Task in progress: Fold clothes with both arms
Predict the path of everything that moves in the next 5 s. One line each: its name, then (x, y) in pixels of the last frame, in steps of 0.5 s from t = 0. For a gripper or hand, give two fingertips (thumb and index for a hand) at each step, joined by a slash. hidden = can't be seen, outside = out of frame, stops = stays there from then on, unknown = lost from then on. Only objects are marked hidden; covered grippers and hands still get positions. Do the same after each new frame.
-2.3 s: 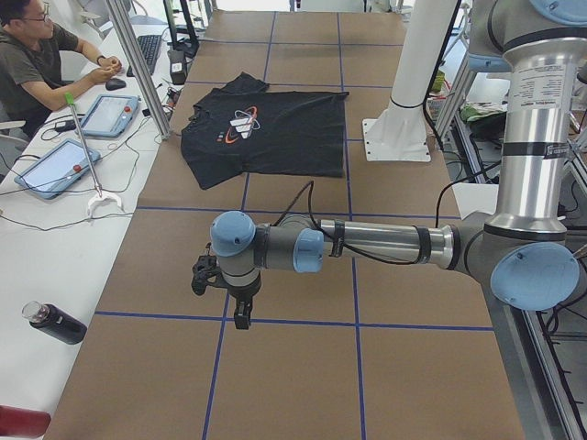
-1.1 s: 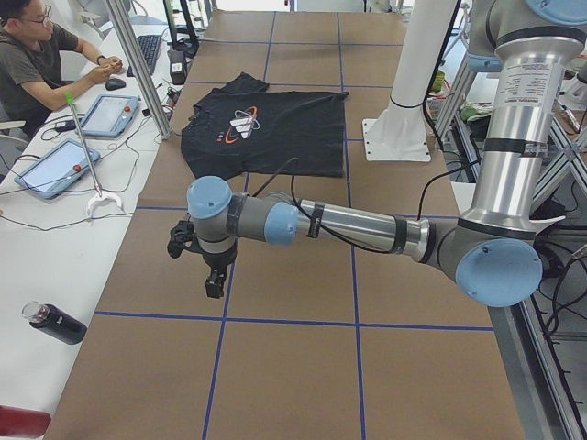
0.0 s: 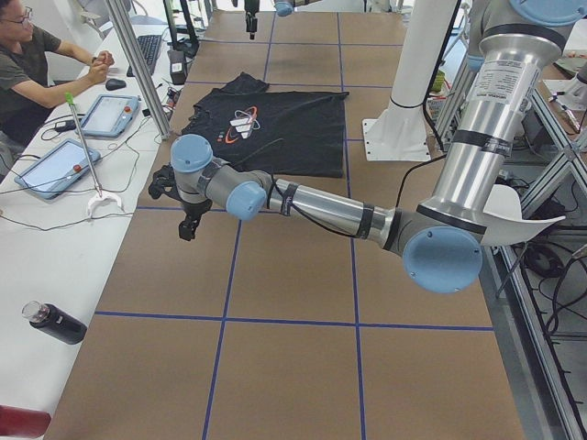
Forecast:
human hand on the left: (103, 63)/(108, 65) (85, 77)/(91, 79) (67, 90)/(73, 93) (51, 102)/(57, 106) (46, 105)/(53, 109) (41, 108)/(48, 112) stops
human hand on the right: (104, 55)/(110, 58) (89, 63)/(94, 68) (75, 72)/(79, 79) (62, 80)/(64, 89) (57, 90)/(60, 98) (52, 100)/(55, 108) stops
robot's left gripper: (192, 236)/(207, 210) (186, 225)/(198, 199) stops
robot's right gripper: (254, 38)/(251, 31) (245, 60)/(244, 52) (243, 69)/(242, 61) (244, 72)/(243, 65) (246, 75)/(245, 68) (247, 75)/(246, 71) (247, 76)/(246, 72) (247, 76)/(247, 72) (247, 74)/(247, 74) (244, 73)/(244, 73) (237, 78)/(237, 78)

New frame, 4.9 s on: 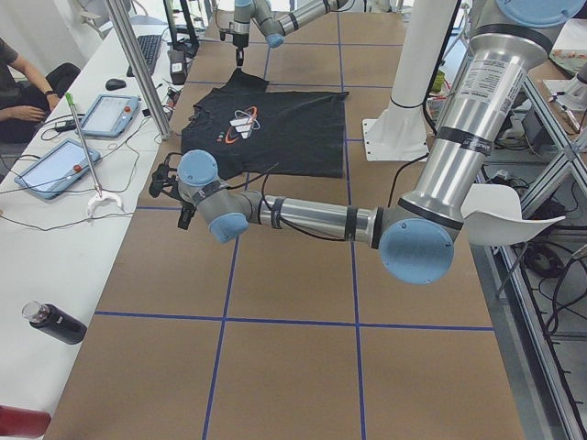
human hand on the left: (39, 109)/(46, 114) (39, 109)/(46, 114) (39, 109)/(46, 114) (39, 109)/(46, 114) (39, 110)/(46, 114) (41, 108)/(50, 112) (67, 93)/(75, 97) (92, 78)/(101, 83) (112, 67)/(120, 71) stops
human hand on the right: (50, 102)/(53, 109) (50, 102)/(53, 109) (50, 102)/(53, 109) (51, 101)/(54, 108) (53, 100)/(56, 106) (57, 97)/(60, 103) (77, 83)/(82, 89) (98, 69)/(104, 75) (113, 59)/(120, 64) stops
robot's left gripper: (187, 221)/(197, 195) (187, 223)/(198, 196) (187, 223)/(197, 197) (186, 221)/(196, 194) (189, 196)/(196, 172) (199, 184)/(204, 162) (200, 187)/(204, 167) (199, 189)/(202, 172) (201, 188)/(204, 173) stops
robot's right gripper: (239, 74)/(239, 74) (229, 91)/(229, 91) (224, 100)/(224, 99) (223, 100)/(223, 93) (224, 90)/(226, 81) (234, 80)/(237, 74) stops

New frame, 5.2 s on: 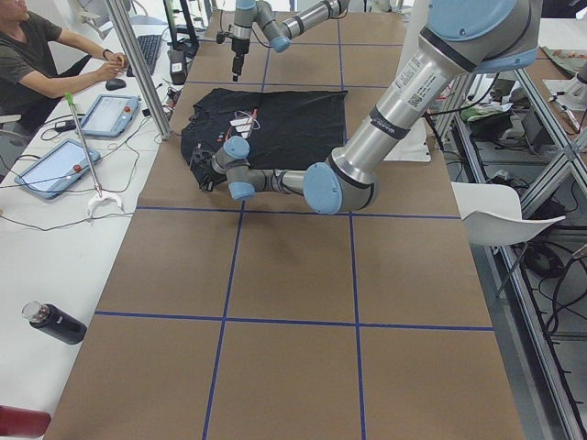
robot's left gripper: (204, 187)/(206, 178) (204, 183)/(205, 181) (205, 170)/(205, 169) (213, 139)/(214, 138) (222, 124)/(222, 124) (225, 119)/(225, 118) (228, 116)/(228, 115) (228, 120)/(228, 109) (234, 123)/(236, 102) (257, 130)/(258, 108) (278, 134)/(278, 110)
robot's right gripper: (237, 80)/(240, 75) (237, 80)/(240, 75) (237, 80)/(240, 75) (237, 80)/(241, 75) (236, 78)/(240, 72) (239, 71)/(242, 66) (240, 70)/(242, 65) (240, 70)/(243, 65) (248, 67)/(251, 63) (269, 64)/(274, 62) (301, 67)/(305, 64)

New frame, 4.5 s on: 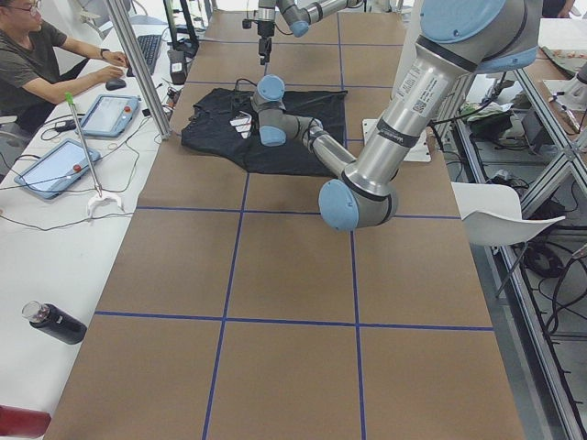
human hand on the left: (116, 68)/(124, 72) (116, 67)/(123, 71) (115, 66)/(122, 70) (115, 66)/(122, 70) (116, 66)/(123, 70) (116, 66)/(123, 70) (116, 65)/(123, 69) (114, 63)/(121, 66) stops
robot's left gripper: (254, 130)/(255, 108) (277, 134)/(277, 111) stops
robot's right gripper: (266, 64)/(270, 62) (298, 66)/(302, 63) (323, 81)/(326, 76) (340, 90)/(342, 83) (344, 90)/(346, 82) (345, 91)/(347, 84) (346, 92)/(348, 86) stops

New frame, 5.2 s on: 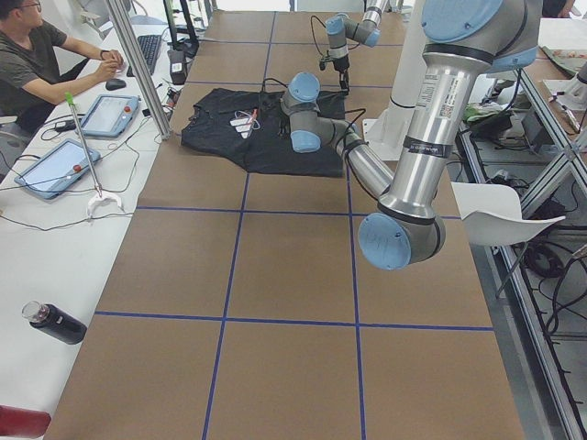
robot's left gripper: (281, 133)/(281, 109) (281, 133)/(281, 109) (281, 133)/(281, 109) (281, 133)/(281, 109) (283, 136)/(282, 112) (306, 147)/(302, 124) (333, 165)/(328, 144) (338, 175)/(333, 155) (339, 177)/(334, 159) (343, 177)/(338, 159) (344, 177)/(340, 161)
robot's right gripper: (349, 93)/(349, 90) (349, 93)/(350, 90) (349, 93)/(350, 91) (349, 90)/(349, 90) (347, 88)/(347, 88) (344, 86)/(344, 86) (340, 84)/(340, 84) (338, 83)/(338, 83) stops

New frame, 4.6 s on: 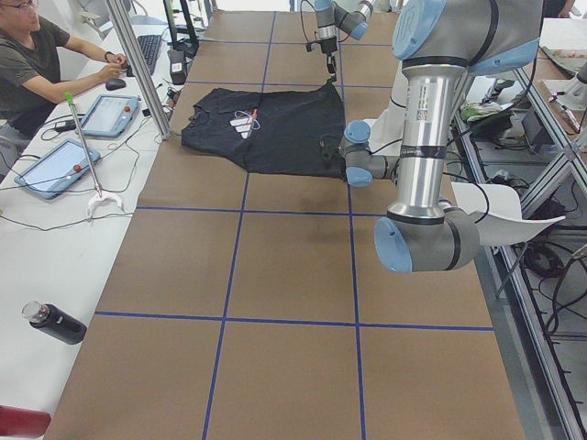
black printed T-shirt: (266, 129) (266, 129) (266, 129) (266, 129) (266, 129) (268, 128) (281, 129) (295, 130) (306, 130) (307, 131) (301, 133)
robot's left gripper: (343, 177)/(338, 160) (344, 177)/(340, 162) (343, 175)/(340, 162) (342, 170)/(339, 161) (341, 169)/(339, 162) (340, 159)/(340, 158) (349, 146)/(349, 145) (374, 143)/(374, 142) (395, 136)/(395, 135) (393, 133)/(393, 133) (355, 134)/(355, 134)
robot's right gripper: (336, 80)/(336, 80) (336, 80)/(336, 80) (336, 80)/(336, 80) (336, 79)/(336, 79) (336, 79)/(336, 79) (337, 79)/(337, 79) (344, 75)/(344, 75) (358, 65)/(358, 65) (370, 59)/(370, 59) (372, 60)/(372, 60) (353, 62)/(353, 62)

